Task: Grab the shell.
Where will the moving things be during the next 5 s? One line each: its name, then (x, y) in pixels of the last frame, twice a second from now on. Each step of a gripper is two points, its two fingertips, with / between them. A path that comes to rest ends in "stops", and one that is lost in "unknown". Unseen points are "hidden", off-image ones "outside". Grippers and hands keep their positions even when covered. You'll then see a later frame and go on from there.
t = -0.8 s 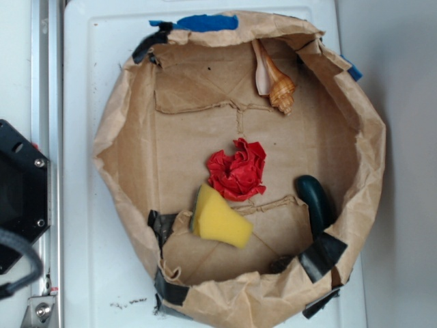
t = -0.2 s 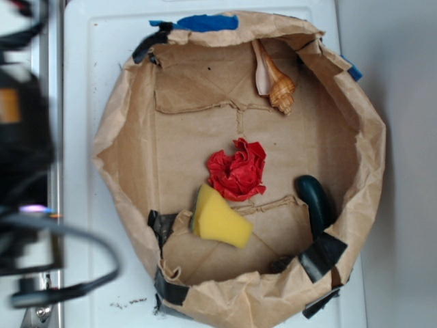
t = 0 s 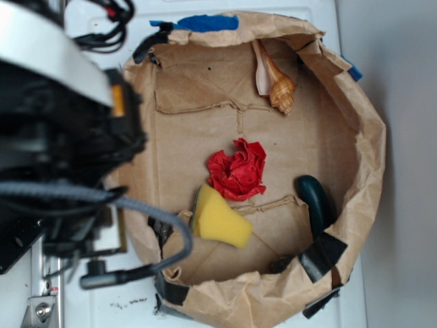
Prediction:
crumpled red paper: (237, 171) (237, 171) (237, 171) (237, 171) (237, 171) (237, 171) (237, 171) (237, 171) (237, 171) (239, 167) (248, 168)
robot's right gripper: (99, 148)/(98, 250) (197, 148)/(166, 236) (244, 150)/(194, 228) (263, 143)/(217, 211) (275, 140)/(226, 191) (292, 131)/(244, 177) (302, 108)/(258, 156) (303, 107)/(258, 156) (303, 107)/(258, 156) (304, 104)/(260, 152) (305, 104)/(264, 147)

